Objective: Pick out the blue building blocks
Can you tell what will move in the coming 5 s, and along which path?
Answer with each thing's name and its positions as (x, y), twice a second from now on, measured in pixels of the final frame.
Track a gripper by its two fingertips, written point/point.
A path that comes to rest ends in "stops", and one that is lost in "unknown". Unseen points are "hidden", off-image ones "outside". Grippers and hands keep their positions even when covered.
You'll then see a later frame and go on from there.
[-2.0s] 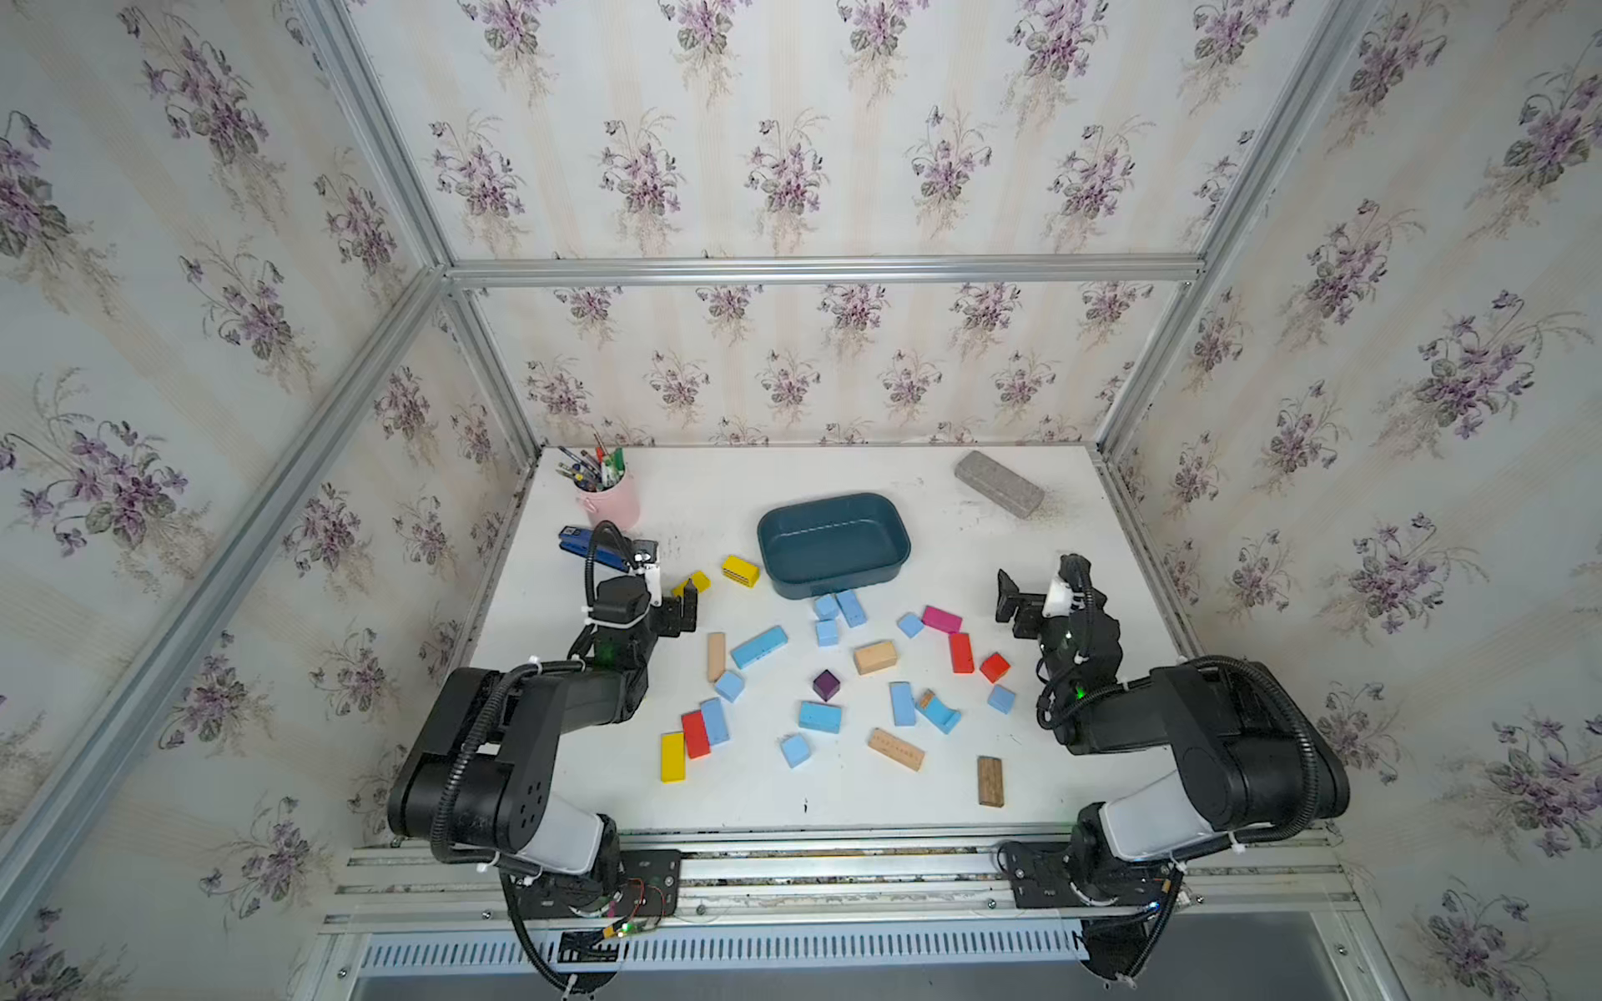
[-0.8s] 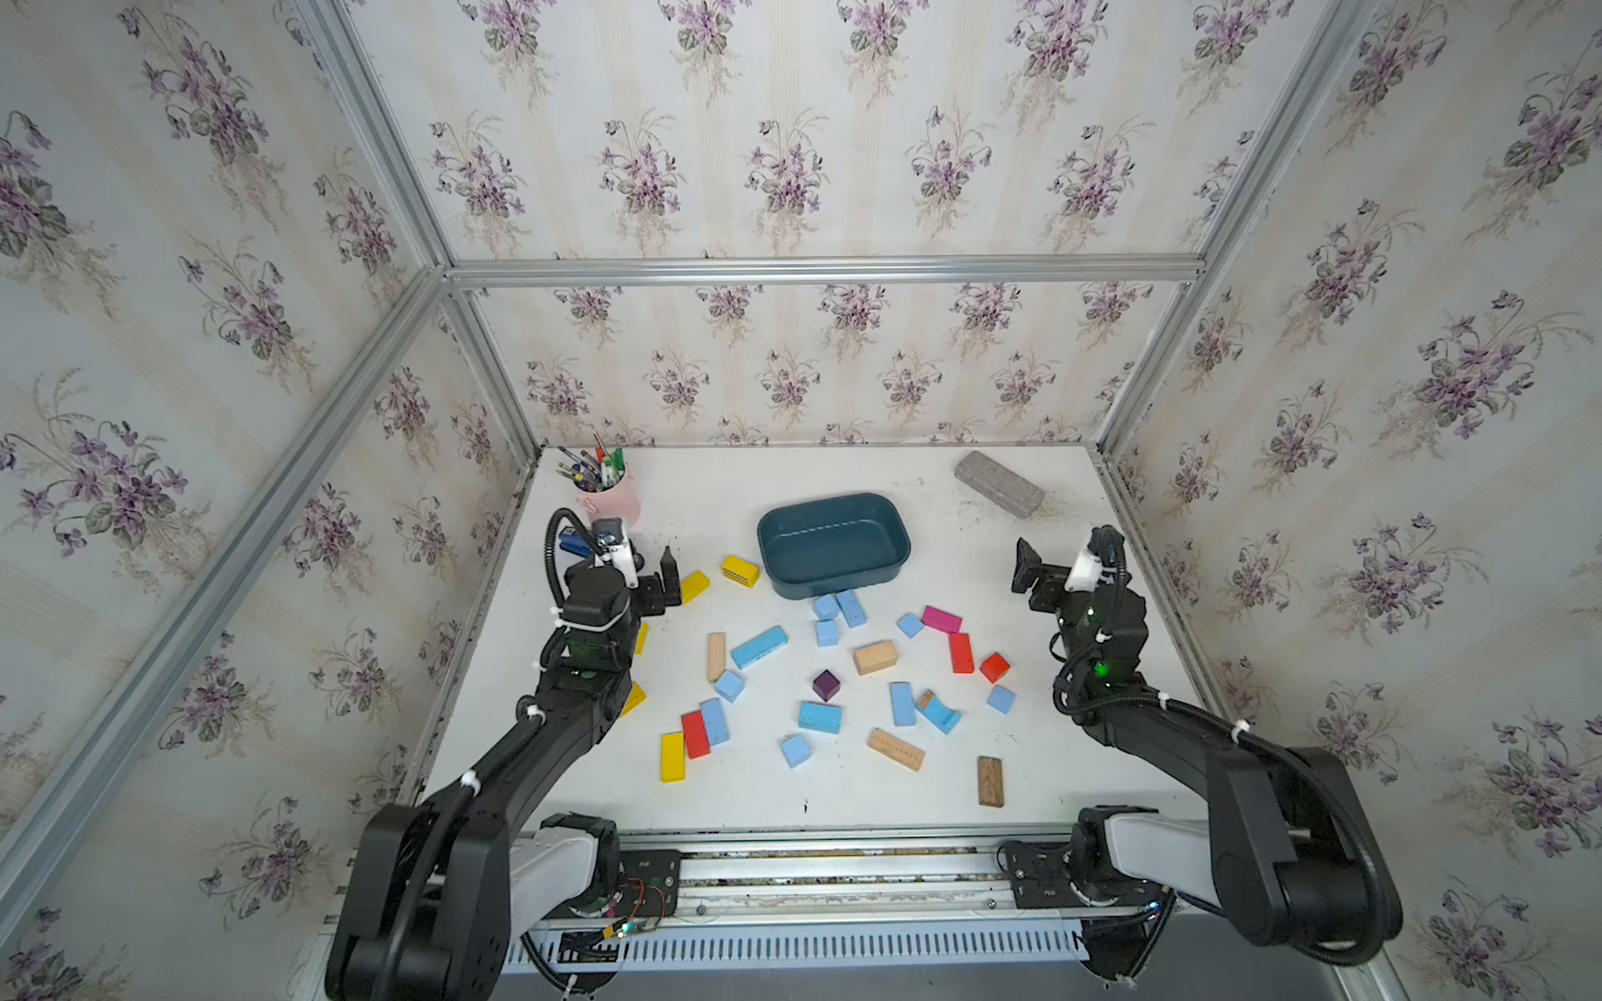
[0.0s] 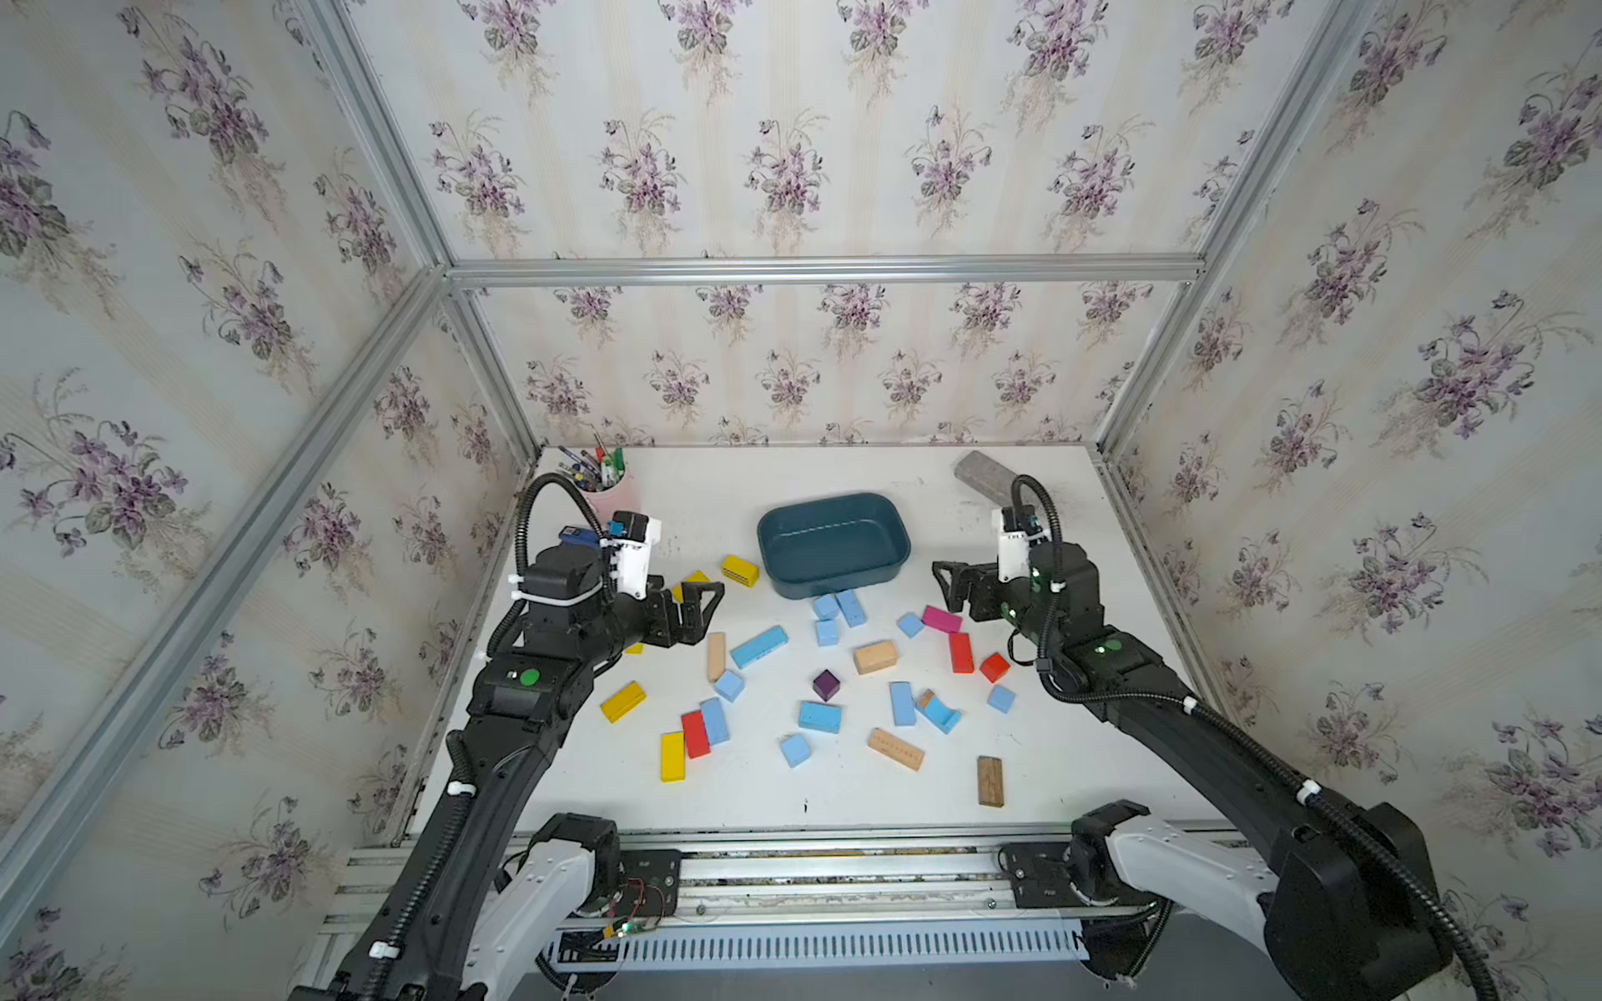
small light blue cube: (826, 631) (826, 631) hidden hidden hidden hidden hidden hidden hidden hidden (778, 548)
left gripper: (723, 588)/(691, 581) (726, 618)/(698, 613) stops
right gripper: (934, 568)/(966, 563) (849, 601)/(876, 588) (809, 653)/(804, 618) (805, 656)/(800, 627) (800, 642)/(795, 619) (790, 607)/(785, 585) (781, 573)/(776, 551) (776, 556)/(773, 536) stops

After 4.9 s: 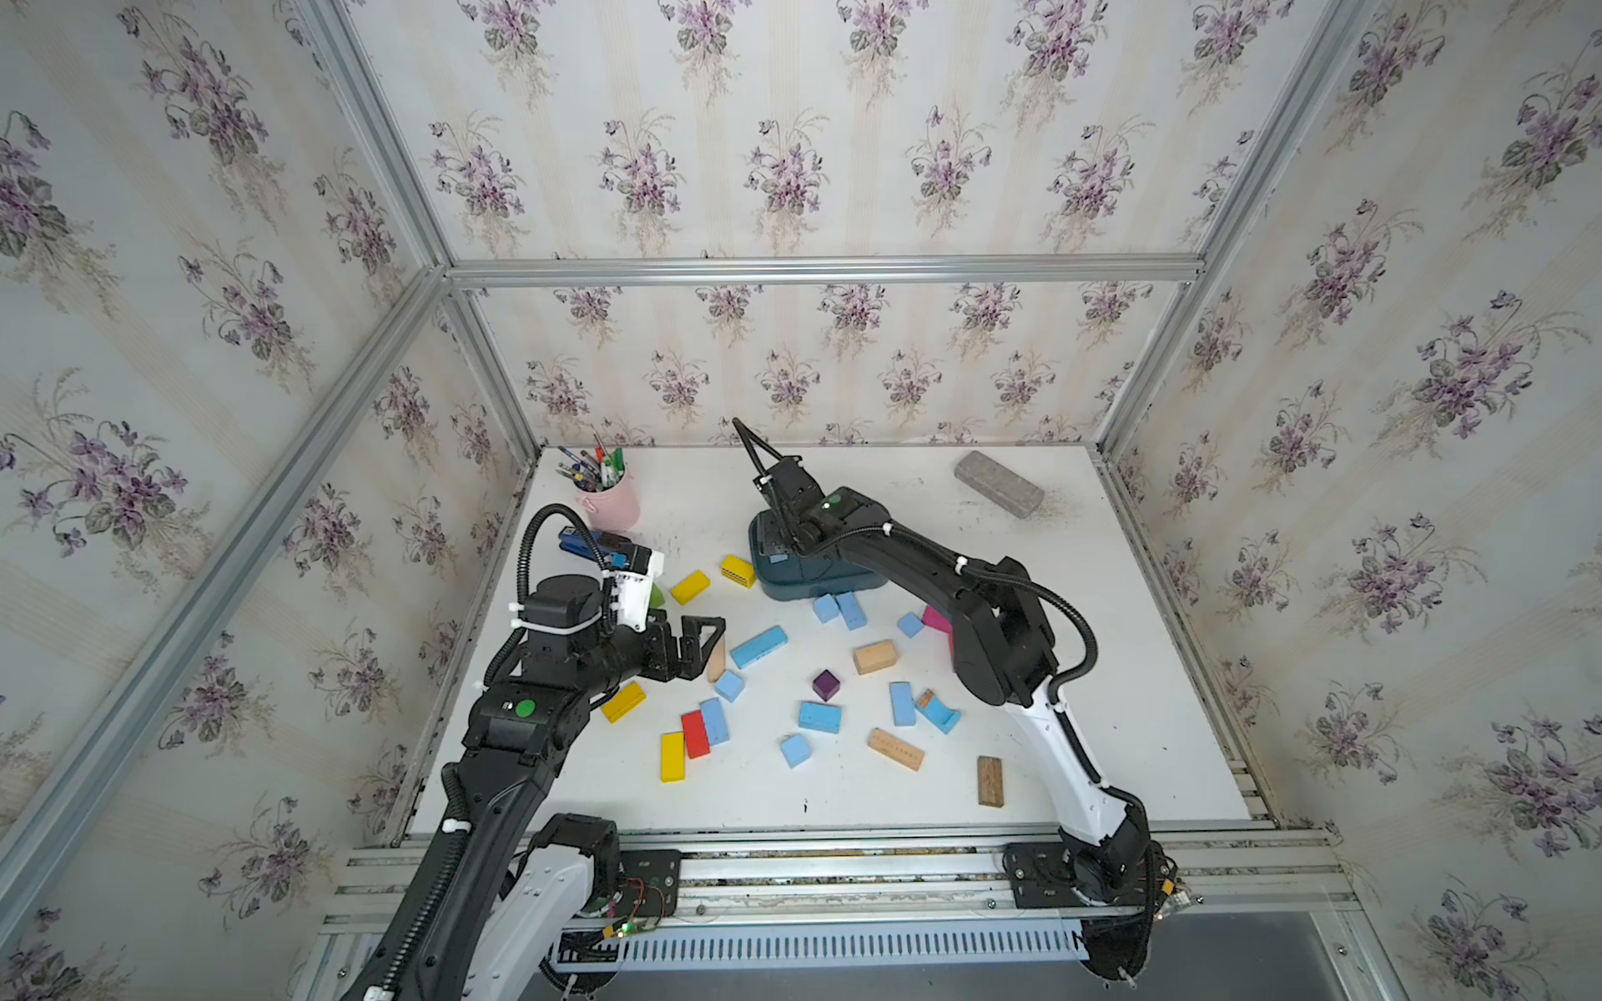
right gripper: (776, 553)/(768, 528) (799, 587)/(792, 557) (822, 621)/(815, 585) (839, 651)/(831, 612) (826, 668)/(816, 633) stops

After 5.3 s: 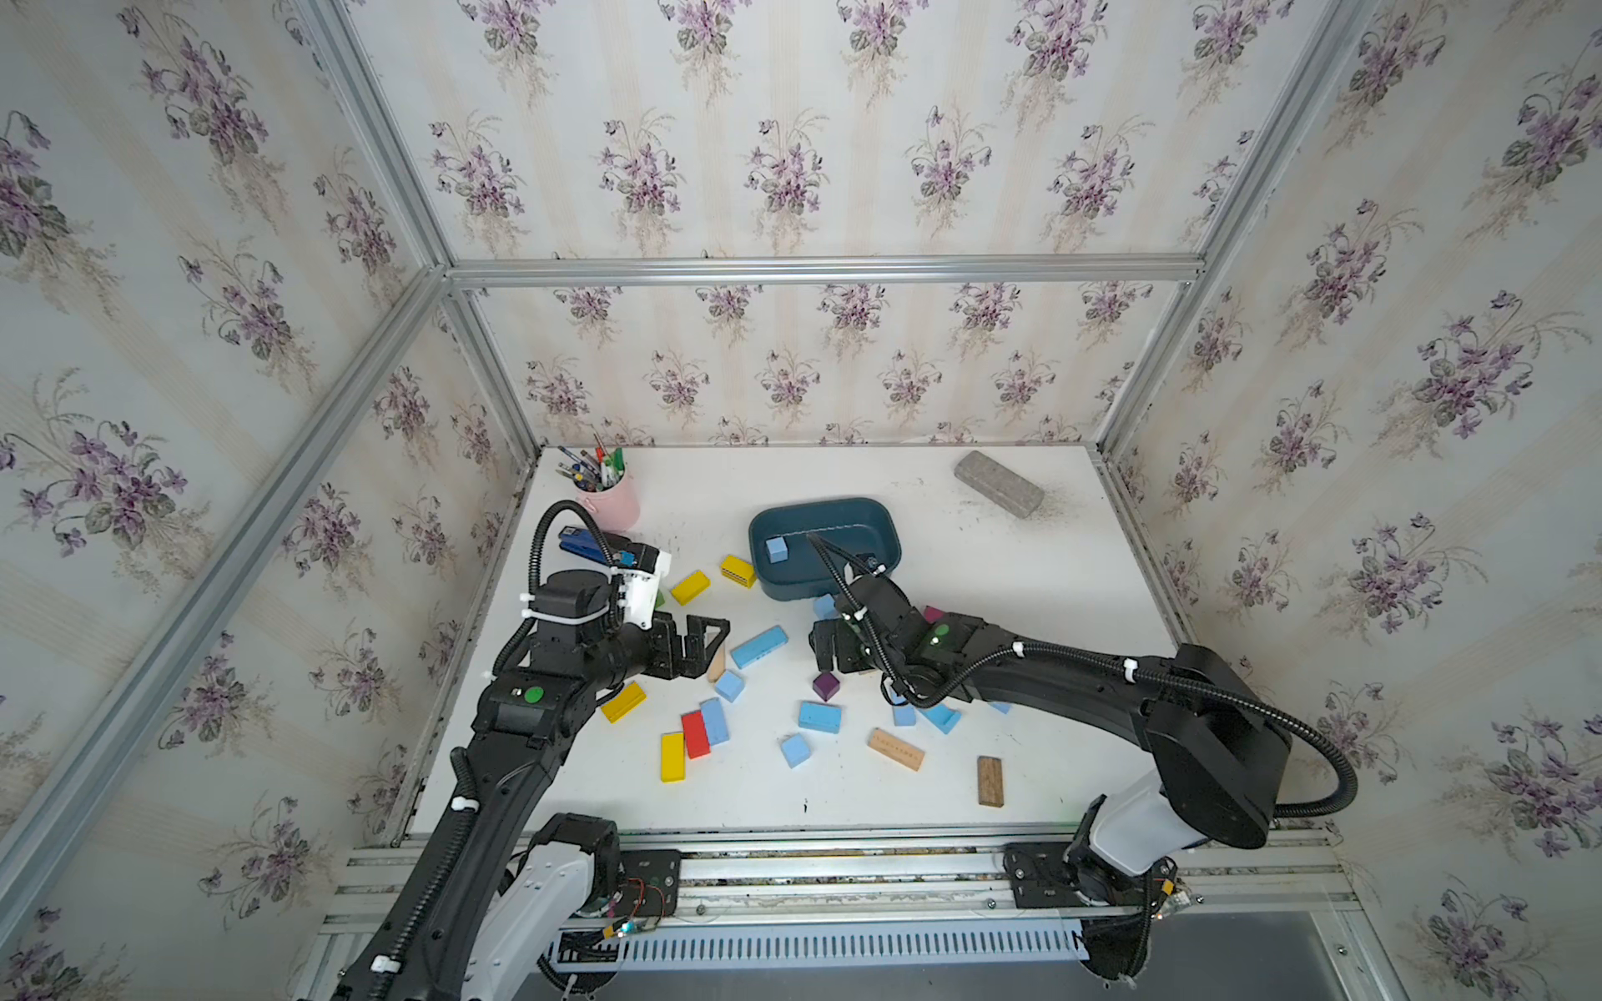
left gripper: (731, 621)/(703, 616) (731, 621)/(703, 616) (731, 621)/(703, 616) (731, 621)/(703, 616) (731, 621)/(703, 616) (755, 639)/(742, 618) (786, 659)/(789, 621) (825, 659)/(828, 620) (850, 640)/(851, 606) (848, 635)/(837, 609) (844, 631)/(824, 611)
right gripper: (821, 668)/(811, 628) (821, 668)/(811, 628) (821, 668)/(811, 628) (821, 666)/(809, 628) (821, 666)/(809, 628) (844, 666)/(829, 627) (871, 669)/(853, 629) (894, 685)/(874, 644) (905, 691)/(885, 649) stops

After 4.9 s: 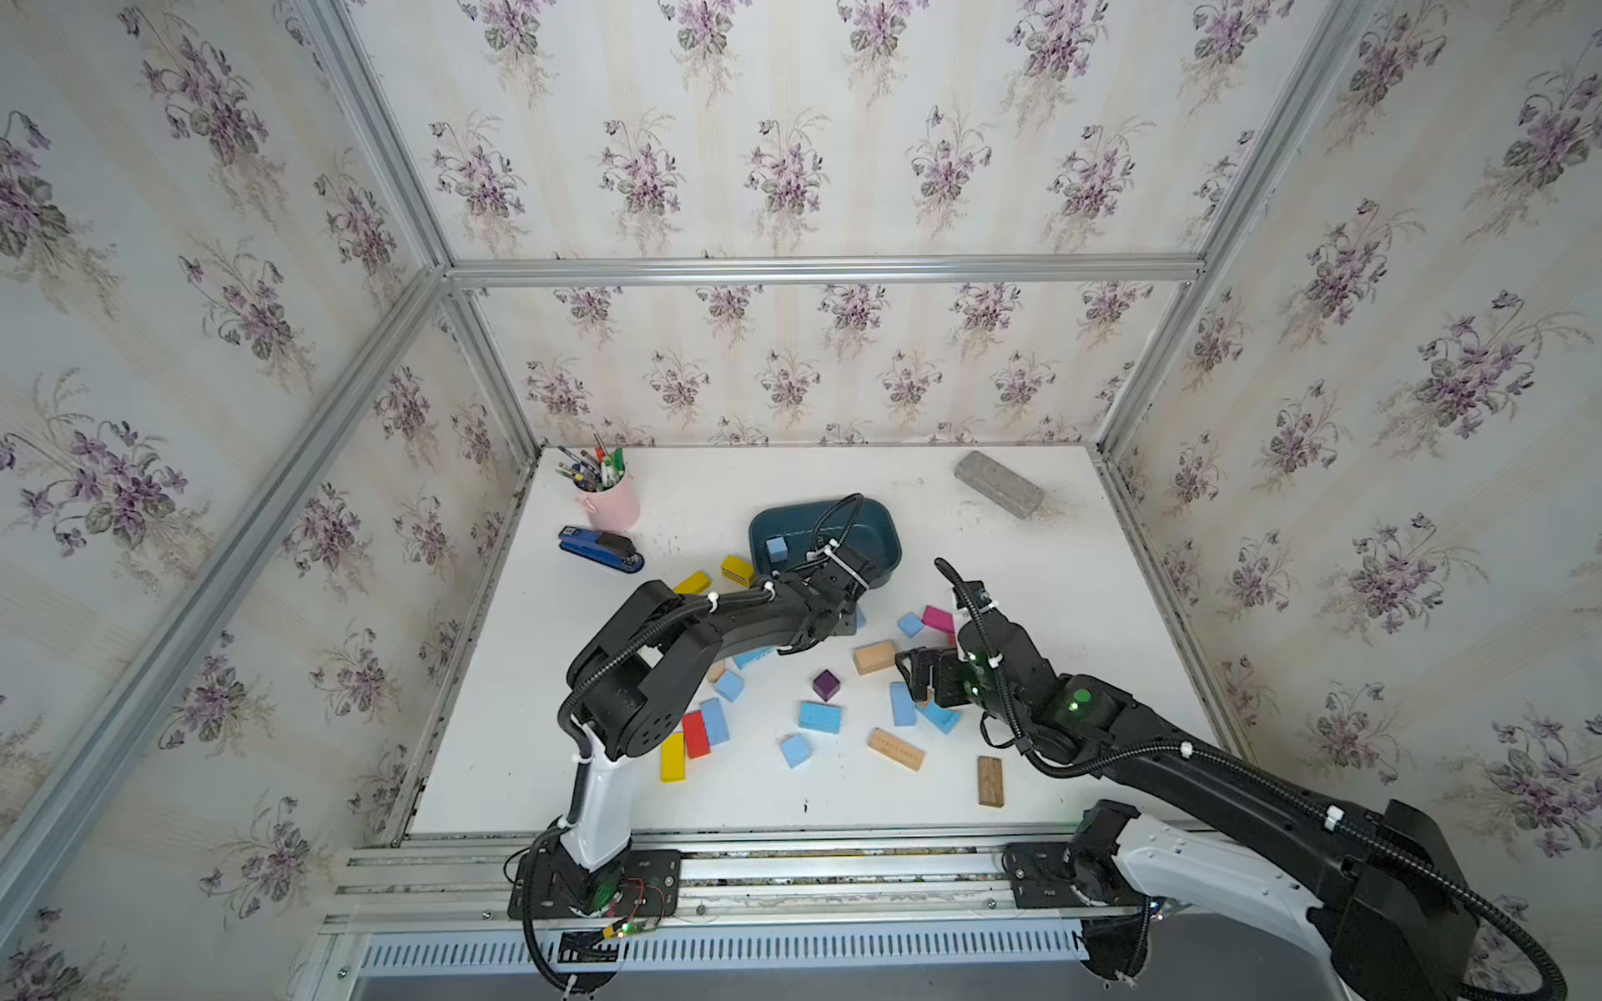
left gripper: (846, 631)/(826, 611) (840, 630)/(823, 612) (843, 627)/(826, 609) (840, 611)/(823, 594) (835, 566)/(817, 552) (833, 551)/(812, 541) (831, 551)/(809, 543) (821, 549)/(797, 534) (784, 608)/(790, 562) (752, 682)/(776, 633) (732, 716)/(764, 659)
right gripper: (914, 698)/(894, 656) (914, 698)/(894, 656) (914, 698)/(894, 656) (914, 698)/(894, 656) (917, 699)/(897, 656) (920, 702)/(899, 657) (924, 706)/(901, 661) (922, 706)/(902, 662) (911, 711)/(891, 669) (881, 724)/(861, 688) (844, 742)/(821, 709)

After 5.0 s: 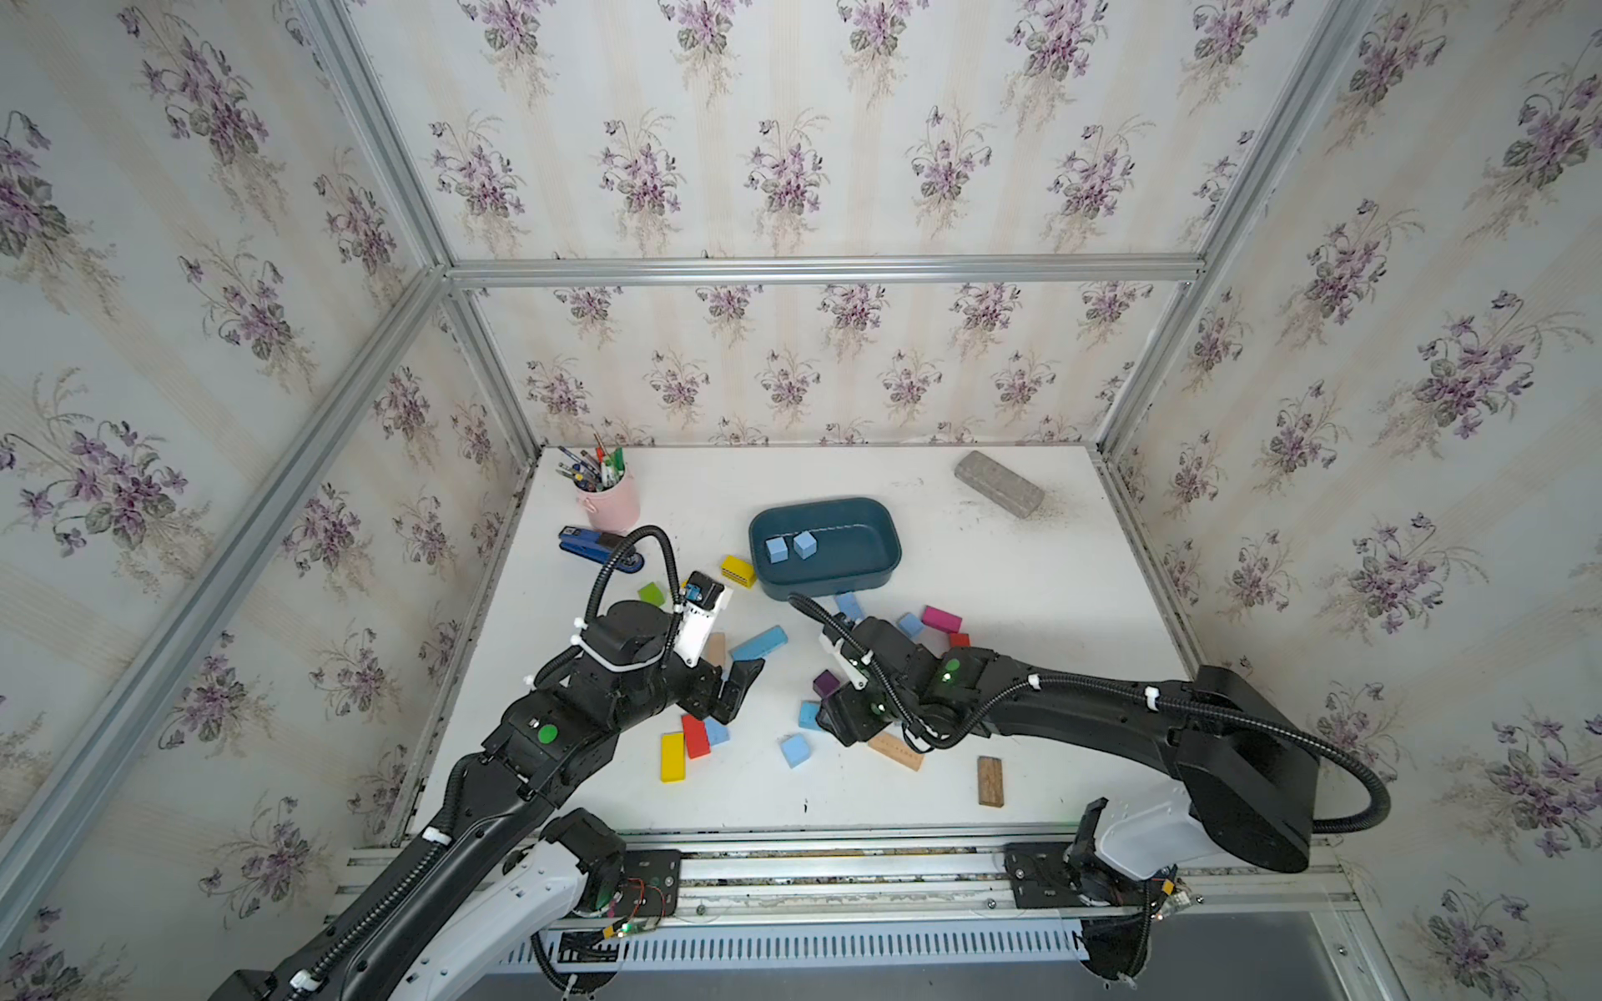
blue rectangular block: (818, 716) (816, 713) (813, 695) (813, 614) (822, 546) (806, 556) (794, 564) stops
right gripper: (841, 743)/(818, 711) (834, 740)/(814, 712) (829, 723)/(811, 698) (829, 646)/(809, 623) (830, 564)/(816, 543) (813, 568)/(797, 546) (800, 574)/(783, 548) (805, 590)/(784, 562) (856, 636)/(824, 606) (911, 711)/(868, 672) (927, 727)/(877, 684)

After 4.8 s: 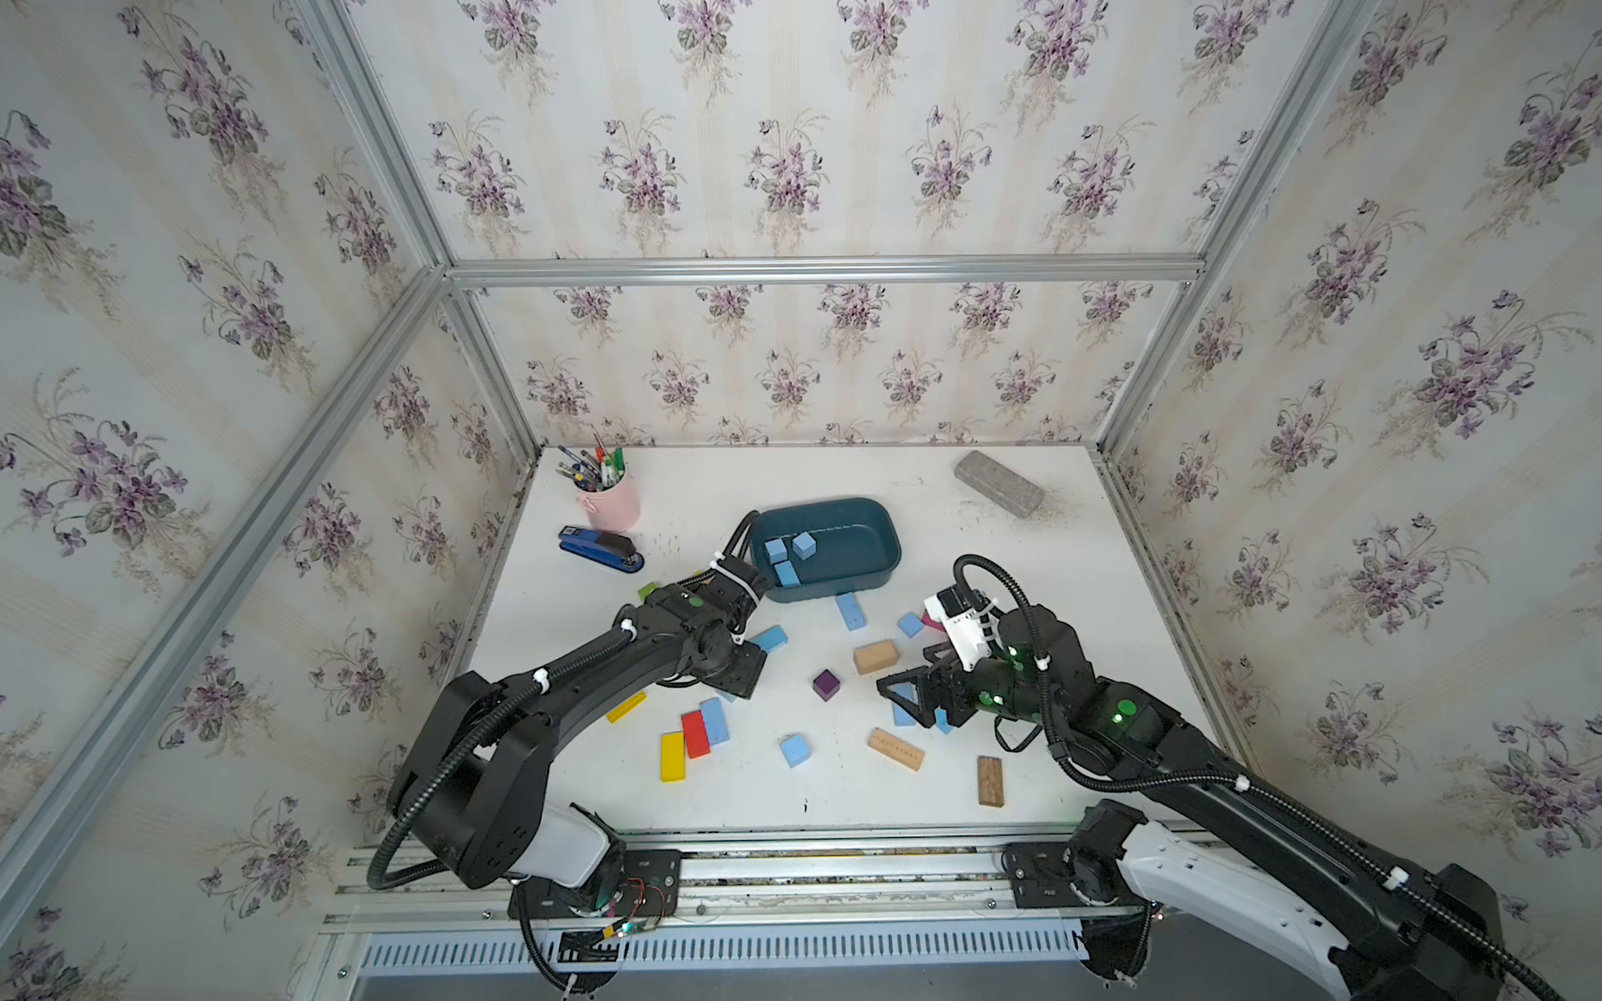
left gripper: (746, 698)/(764, 656) (746, 695)/(760, 662) (746, 687)/(758, 659) (762, 632)/(769, 604) (830, 561)/(828, 535) (863, 536)/(851, 518) (856, 542)/(839, 528) (840, 539)/(817, 528) (836, 525)/(811, 515) (803, 559)/(800, 522) (765, 643)/(781, 593)

